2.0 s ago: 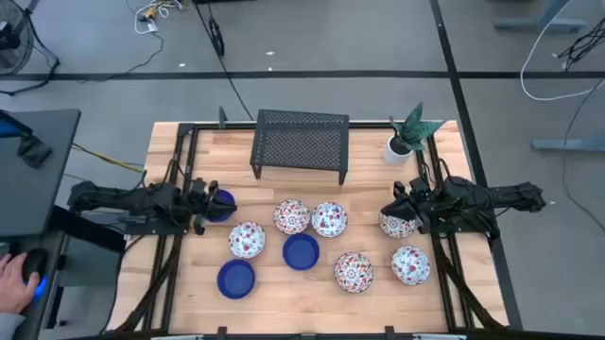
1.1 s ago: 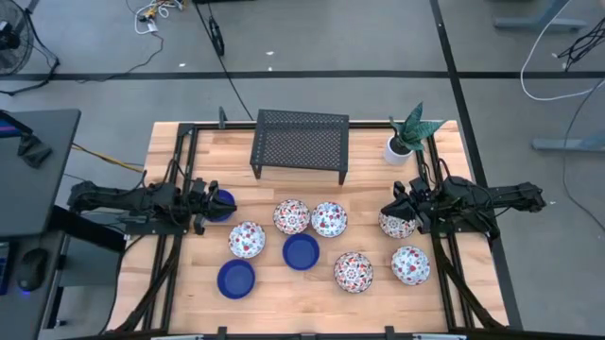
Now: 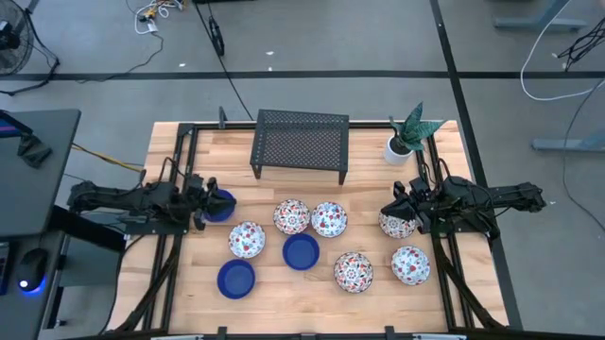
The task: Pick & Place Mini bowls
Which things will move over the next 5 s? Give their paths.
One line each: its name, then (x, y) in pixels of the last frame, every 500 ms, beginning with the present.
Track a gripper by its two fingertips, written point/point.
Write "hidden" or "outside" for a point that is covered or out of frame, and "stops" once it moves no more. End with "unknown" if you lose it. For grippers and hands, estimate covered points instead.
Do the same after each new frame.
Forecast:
blue mini bowl: (218, 206) (218, 206) (218, 206) (218, 206) (218, 206) (218, 206) (218, 206) (218, 205) (217, 205) (213, 206) (234, 168)
robot's left gripper: (237, 203)/(236, 205) (241, 216)/(241, 216) (231, 217)/(231, 217) (218, 219)/(219, 230) (218, 219)/(219, 226) (219, 219)/(220, 223) (220, 219)/(221, 224) (218, 220)/(220, 225) (220, 220)/(222, 225) (219, 223)/(219, 223) (236, 184)/(236, 184)

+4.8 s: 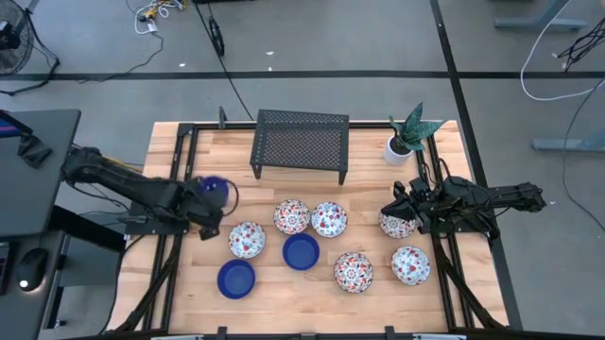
blue mini bowl: (212, 193) (268, 131) (272, 118) (276, 114) stops
robot's left gripper: (218, 207)/(218, 207) (269, 150)/(269, 150) (278, 128)/(278, 129) (281, 127)/(281, 128) (281, 126)/(282, 130) (265, 123)/(269, 132) (277, 179)/(276, 189) (298, 238)/(296, 247) (286, 227)/(285, 236) (285, 223)/(282, 235) (284, 226)/(282, 231)

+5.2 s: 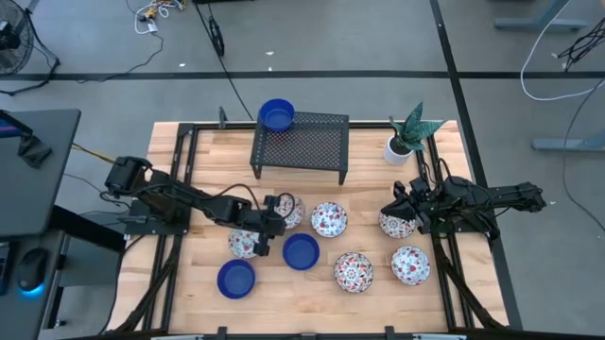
red floral patterned bowl: (287, 212) (296, 210) (317, 177) (330, 129) (324, 114) stops
robot's left gripper: (284, 229)/(284, 230) (290, 233)/(290, 234) (312, 196)/(312, 196) (329, 136)/(329, 137) (322, 130)/(322, 131) (320, 133)/(320, 133) (323, 125)/(323, 133) (324, 124)/(324, 136) (302, 166)/(301, 178) (292, 215)/(291, 221) (299, 256)/(298, 260)

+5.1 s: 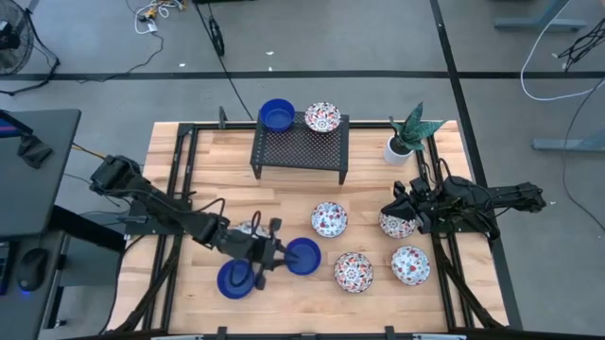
white bowl with red and teal pattern: (247, 240) (247, 240) (247, 240) (247, 240) (247, 239) (251, 237) (261, 227) (286, 194) (299, 152) (296, 143) (295, 142)
robot's left gripper: (298, 260)/(297, 264) (304, 245)/(303, 251) (283, 242)/(283, 257) (257, 244)/(260, 256) (258, 246)/(261, 257) (259, 247)/(261, 254) (264, 251)/(264, 251) (289, 216)/(289, 217) (308, 165)/(308, 165) (300, 159)/(300, 160) (299, 156)/(299, 159)

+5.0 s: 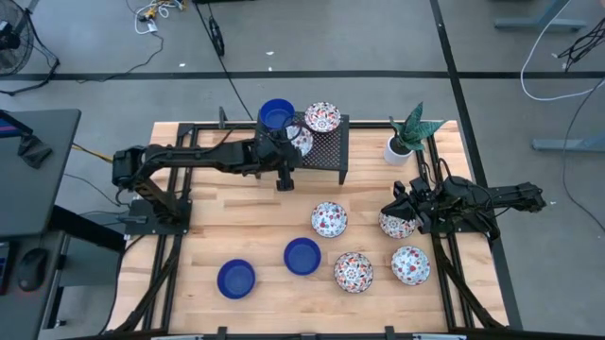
robot's left gripper: (299, 156)/(299, 159) (298, 154)/(299, 159) (296, 149)/(298, 160) (294, 148)/(297, 165) (275, 188)/(275, 203) (267, 203)/(267, 215) (257, 194)/(257, 207) (258, 199)/(258, 210) (257, 196)/(258, 208) (257, 195)/(258, 207) (256, 190)/(258, 202)
robot's right gripper: (382, 212)/(381, 211) (382, 212)/(381, 211) (382, 212)/(381, 211) (382, 212)/(381, 211) (382, 212)/(381, 211) (382, 212)/(381, 211) (382, 212)/(381, 211) (382, 212)/(381, 211) (381, 198)/(381, 197) (374, 209)/(373, 208) (328, 248)/(327, 246)

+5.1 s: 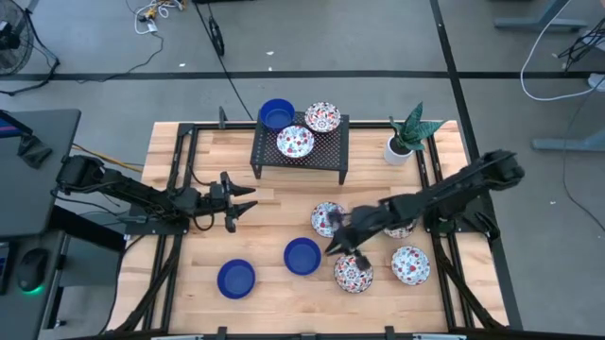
blue mini bowl: (302, 256) (302, 256) (302, 255) (302, 253) (305, 238) (308, 227) (310, 228) (307, 228) (300, 228) (288, 182) (275, 107)
robot's left gripper: (256, 190)/(258, 202) (256, 191)/(258, 202) (256, 191)/(258, 202) (256, 191)/(258, 202) (268, 209)/(266, 223) (298, 224)/(294, 238) (305, 233)/(299, 244) (300, 245)/(299, 246) (293, 245)/(293, 246) (291, 197)/(291, 197) (283, 112)/(283, 113)
robot's right gripper: (326, 257)/(325, 254) (319, 266)/(314, 260) (321, 265)/(316, 260) (317, 265)/(314, 262) (313, 257)/(312, 257) (322, 246)/(321, 246) (322, 245)/(322, 244) (320, 243)/(320, 242) (325, 245)/(320, 237) (343, 266)/(340, 262) (340, 259)/(339, 256)

